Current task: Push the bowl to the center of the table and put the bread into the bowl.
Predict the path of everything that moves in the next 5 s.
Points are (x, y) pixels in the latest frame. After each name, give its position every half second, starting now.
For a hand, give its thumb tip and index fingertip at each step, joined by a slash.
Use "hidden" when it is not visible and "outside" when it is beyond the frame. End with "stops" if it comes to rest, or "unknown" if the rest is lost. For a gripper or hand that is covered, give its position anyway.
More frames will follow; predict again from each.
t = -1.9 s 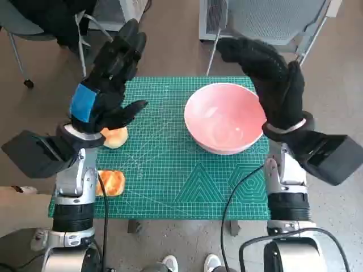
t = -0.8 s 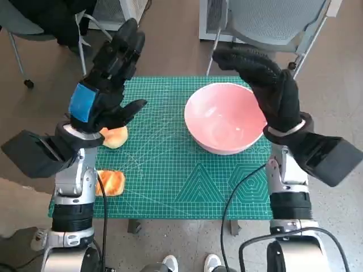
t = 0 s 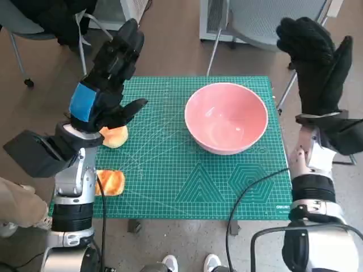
pink bowl: (226, 118) (226, 118) (226, 118) (226, 118) (226, 118) (226, 118) (226, 118) (223, 119) (213, 120) (201, 121) (193, 122)
left: (146, 101)/(133, 22) (145, 101)/(132, 22) (144, 102)/(131, 23) (143, 103)/(130, 24) (142, 104)/(129, 25) (142, 105)/(128, 26) (141, 105)/(128, 27) (141, 105)/(128, 27) stops
right: (348, 38)/(284, 22) (351, 39)/(293, 33) (340, 51)/(292, 47) (329, 62)/(292, 61) (324, 72)/(290, 72) (320, 80)/(289, 82) (312, 88)/(284, 90) (301, 93)/(275, 95) (288, 95)/(263, 98) (275, 96)/(251, 100) (266, 97)/(242, 101)

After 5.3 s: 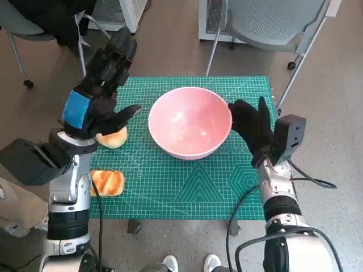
left: (140, 107)/(126, 29) (139, 106)/(125, 29) (138, 108)/(123, 32) (136, 109)/(122, 33) (134, 111)/(120, 33) (113, 132)/(104, 58) (97, 170)/(100, 99) (99, 196)/(109, 131) (103, 204)/(115, 145) (106, 200)/(117, 148) (104, 197)/(113, 150)
right: (261, 98)/(238, 101) (264, 96)/(240, 100) (274, 70)/(236, 68) (273, 63)/(218, 54) (265, 70)/(201, 58) (265, 69)/(201, 57) (265, 67)/(201, 56) (264, 68)/(201, 58) (265, 67)/(201, 57) (268, 66)/(203, 56) (269, 67)/(203, 56)

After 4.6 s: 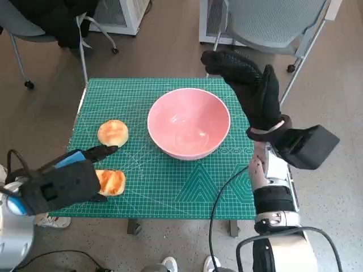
long ridged bread loaf: (100, 182) (100, 182) (100, 182) (100, 182) (101, 186) (101, 190) (101, 190) (102, 189) (103, 187) (106, 183) (107, 182)
left: (106, 199)/(117, 148) (104, 196)/(112, 150) (104, 196)/(113, 154) (106, 199)/(114, 160) (106, 198)/(113, 161) (106, 197)/(112, 162) (106, 195)/(111, 162) (106, 194)/(111, 160) (106, 192)/(112, 158) (108, 188)/(116, 160) (111, 176)/(121, 155)

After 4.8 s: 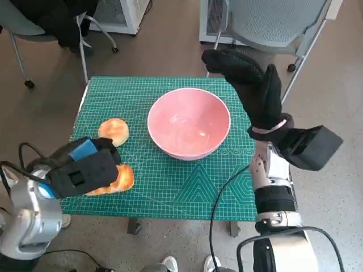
long ridged bread loaf: (108, 181) (104, 183) (99, 185) (98, 186) (99, 185) (99, 184) (99, 184) (99, 184) (99, 184) hidden hidden
left: (109, 184)/(120, 162) (112, 163)/(124, 144) (115, 143)/(128, 127) (119, 127)/(132, 111) (107, 173)/(128, 123) (102, 196)/(120, 133) (103, 201)/(119, 140) (107, 202)/(119, 143) (106, 203)/(116, 149) (106, 206)/(115, 156) (106, 206)/(117, 163)
right: (271, 66)/(204, 55) (270, 66)/(203, 55) (270, 66)/(203, 56) (274, 67)/(206, 55) (277, 70)/(210, 57) (273, 70)/(207, 57) (273, 69)/(207, 57) (272, 69)/(206, 57) (274, 69)/(207, 58) stops

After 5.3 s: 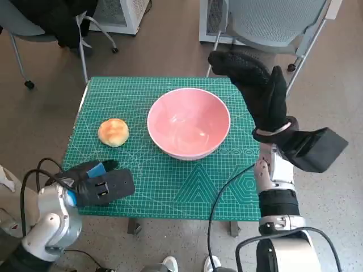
long ridged bread loaf: hidden (98, 181) (96, 182) (98, 171) (108, 122) (147, 93) (170, 94) (174, 106) (190, 129) stops
left: (107, 204)/(117, 164) (109, 197)/(116, 164) (108, 194)/(114, 171) (112, 182)/(119, 160) (123, 140)/(133, 105) (159, 112)/(171, 75) (181, 110)/(192, 78) (190, 116)/(204, 80) (188, 118)/(202, 68) (168, 122)/(187, 58) (138, 134)/(149, 66)
right: (277, 67)/(210, 57) (277, 67)/(210, 57) (276, 67)/(210, 57) (276, 68)/(210, 58) (275, 68)/(210, 60) (279, 69)/(212, 60) (282, 70)/(215, 59) (284, 70)/(216, 58) (286, 70)/(217, 58) (285, 72)/(217, 60) (282, 73)/(215, 61)

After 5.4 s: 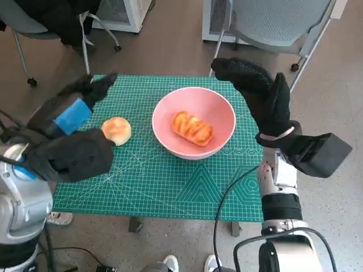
left: (113, 144)/(116, 75) (108, 151)/(115, 94) (112, 148)/(117, 97) (115, 145)/(119, 99) (115, 143)/(117, 101) (116, 144)/(119, 105) (117, 146)/(120, 108) (117, 149)/(121, 111) (116, 146)/(122, 112) (117, 143)/(123, 114) (119, 146)/(125, 120)
right: (280, 74)/(214, 63) (279, 74)/(213, 64) (282, 73)/(216, 64) (285, 72)/(218, 63) (288, 72)/(220, 62) (288, 72)/(220, 62) (289, 72)/(222, 62) (291, 72)/(223, 61) (292, 72)/(223, 61) stops

